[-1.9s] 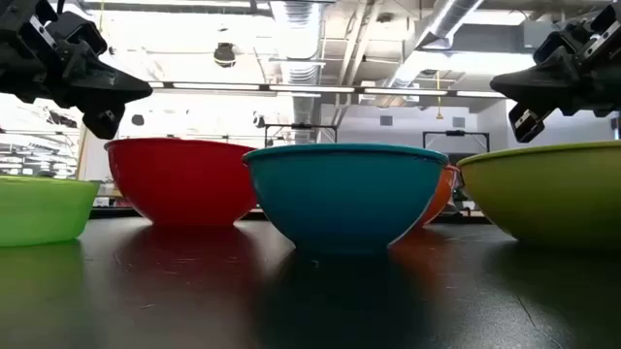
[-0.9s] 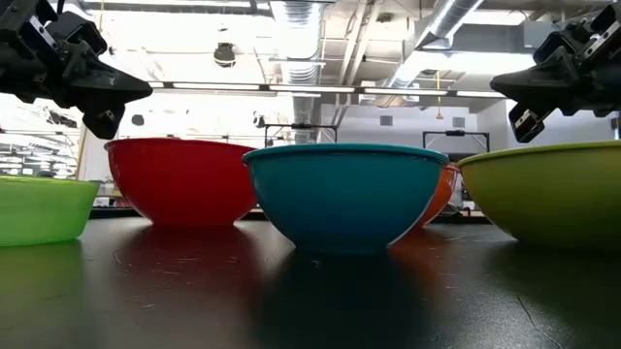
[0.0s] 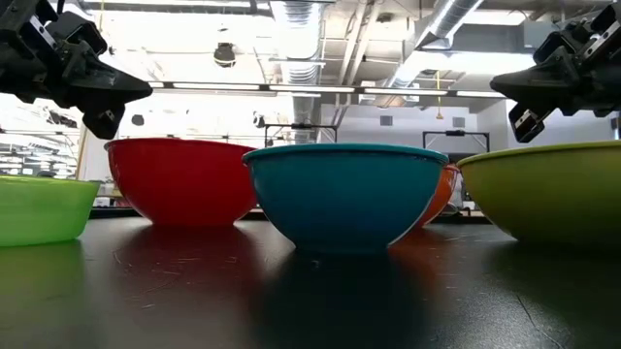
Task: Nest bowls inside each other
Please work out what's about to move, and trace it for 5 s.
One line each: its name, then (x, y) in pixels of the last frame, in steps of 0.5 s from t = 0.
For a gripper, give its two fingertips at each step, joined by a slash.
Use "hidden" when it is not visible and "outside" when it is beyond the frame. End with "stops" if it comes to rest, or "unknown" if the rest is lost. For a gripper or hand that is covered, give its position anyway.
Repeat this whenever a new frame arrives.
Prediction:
orange bowl: (388, 195) (388, 195) (388, 195) (388, 195) (388, 195) (387, 193) (384, 191) (330, 116) (238, 98) (198, 158) hidden
left gripper: (152, 89)/(151, 93) (164, 123)/(162, 128) (176, 83)/(174, 87) (181, 64)/(177, 71) (179, 78)/(167, 92) (168, 81)/(150, 94) (151, 76)/(128, 84) (158, 76)/(136, 81) (154, 63)/(135, 71) (153, 70)/(133, 80) (152, 74)/(131, 84)
right gripper: (490, 82)/(491, 86) (490, 82)/(491, 86) (477, 72)/(476, 78) (457, 85)/(461, 92) (429, 132)/(445, 140) (421, 160)/(436, 165) (426, 174)/(432, 176) (380, 111)/(383, 116) (293, 104)/(297, 111) (263, 153)/(268, 157) (252, 160)/(260, 164)

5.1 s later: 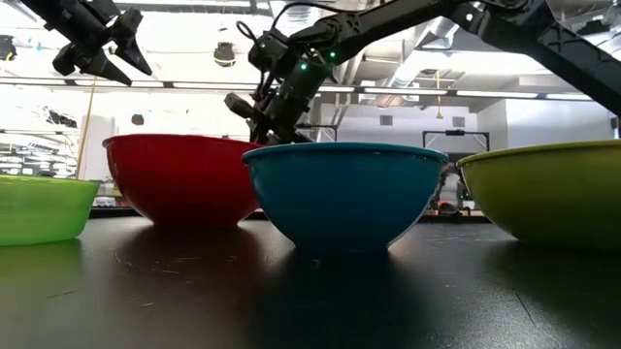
olive yellow bowl: (567, 194) (567, 194) (567, 194) (567, 194) (567, 194) (567, 194) (513, 175) (378, 127) (244, 79) (199, 133) (189, 153)
left gripper: (151, 75)/(131, 84) (151, 75)/(131, 84) (153, 74)/(134, 85) (153, 78)/(134, 89) (149, 82)/(130, 94) (146, 85)/(126, 97) (145, 87)/(125, 99) (149, 83)/(130, 95) (152, 79)/(136, 92) stops
right gripper: (251, 159)/(259, 163) (249, 147)/(266, 153) (309, 98)/(323, 106) (445, 85)/(447, 79) (549, 141)/(538, 134) (565, 178)/(554, 172) (513, 165)/(510, 165) (402, 123)/(403, 126) (291, 81)/(296, 87) (251, 132)/(255, 137) (242, 150)/(247, 154)

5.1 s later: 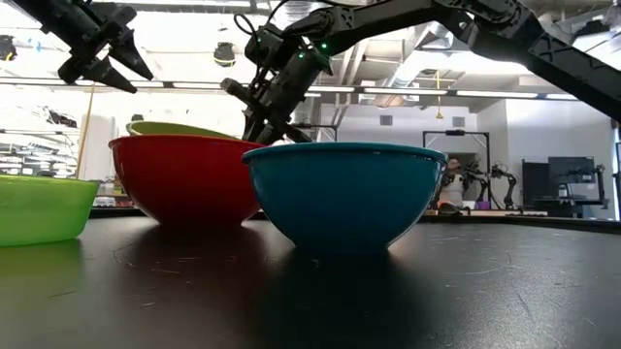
teal bowl: (344, 197) (344, 197) (344, 197) (344, 197) (344, 197) (344, 197) (344, 197) (338, 197) (330, 174) (264, 76) (208, 81)
left gripper: (152, 79)/(136, 92) (152, 79)/(136, 92) (152, 79)/(136, 92) (161, 58)/(151, 78) (178, 27)/(178, 57) (199, 15)/(206, 50) (192, 17)/(206, 51) (192, 20)/(199, 48) (176, 27)/(176, 51) (165, 31)/(160, 53) (159, 36)/(153, 59)
right gripper: (242, 152)/(247, 156) (245, 152)/(258, 158) (245, 133)/(265, 145) (306, 73)/(320, 76) (363, 30)/(368, 19) (365, 85)/(360, 70) (363, 167)/(358, 155) (358, 178)/(355, 173) (350, 154)/(348, 152) (297, 74)/(299, 77) (247, 84)/(252, 91)

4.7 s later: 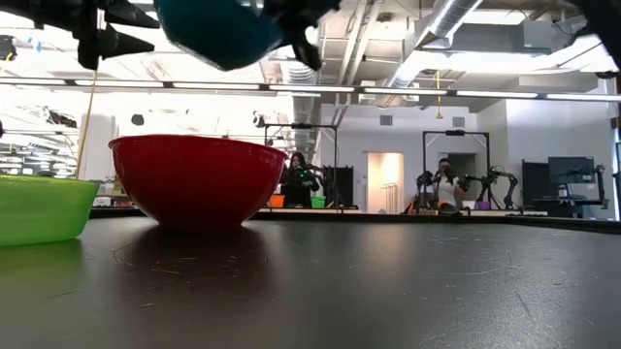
teal bowl: (218, 27) (201, 116) hidden hidden hidden hidden hidden hidden hidden hidden hidden
left gripper: (161, 26)/(155, 47) (157, 43)/(151, 66) (157, 43)/(151, 66) (157, 43)/(151, 66) (157, 42)/(152, 65) (157, 42)/(152, 65) (156, 42)/(152, 66) (157, 44)/(150, 68) (157, 47)/(148, 72) (155, 56)/(142, 82) (153, 62)/(140, 88)
right gripper: (264, 35)/(269, 42) (236, 117)/(241, 123) (241, 155)/(246, 160) (233, 151)/(244, 157) (235, 151)/(251, 159) (290, 101)/(305, 104) (345, 50)/(358, 49) (467, 25)/(477, 22) outside outside outside

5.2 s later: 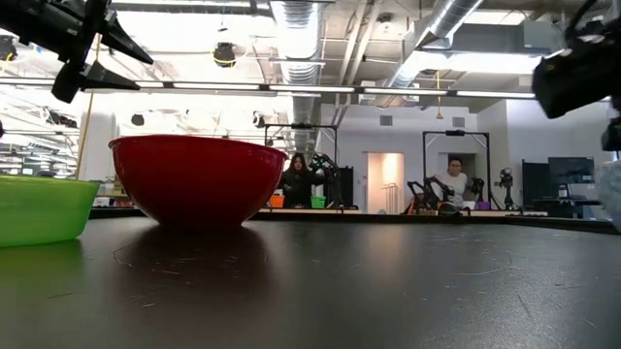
pale blue ceramic bowl: (619, 196) (519, 31) (257, 67) hidden hidden hidden hidden hidden hidden hidden hidden
left gripper: (153, 62)/(140, 88) (153, 60)/(143, 85) (153, 60)/(144, 83) (153, 59)/(144, 83) (153, 58)/(145, 82) (153, 58)/(145, 82) (153, 58)/(145, 82) (153, 56)/(146, 81) (149, 57)/(146, 82) (137, 60)/(141, 87) (137, 62)/(140, 90)
right gripper: outside outside (287, 75)/(292, 84) (259, 123)/(264, 130) (231, 172)/(237, 176) (229, 173)/(238, 179) (228, 171)/(240, 177) (229, 155)/(245, 162) (184, 107)/(196, 118) (104, 57)/(126, 77) (73, 103)/(113, 130)

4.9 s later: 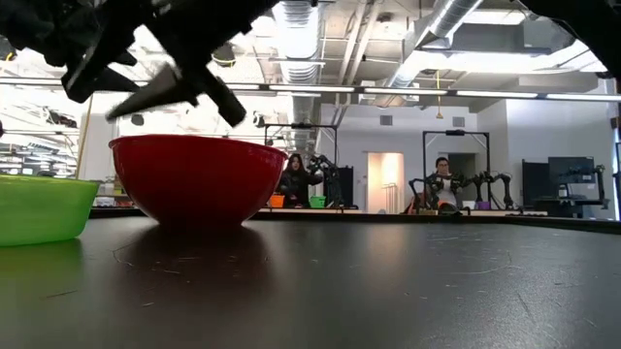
translucent green bowl: (21, 210) (21, 210) (4, 171) (1, 198) (1, 203) (1, 205) (2, 203) (2, 204) (3, 206) (3, 207) (40, 120)
left gripper: (138, 62)/(141, 89) (134, 64)/(137, 91) (130, 68)/(132, 97) (126, 64)/(129, 93) (105, 39)/(110, 70) (51, 85)/(73, 100) (19, 162)/(40, 163) (19, 191)/(37, 187) (21, 195)/(47, 186) (25, 202)/(40, 196) (69, 107)/(77, 105)
right gripper: (68, 93)/(106, 119) (91, 144)/(141, 173) (41, 213)/(91, 237) (3, 174)/(22, 185) outside outside outside outside outside outside outside

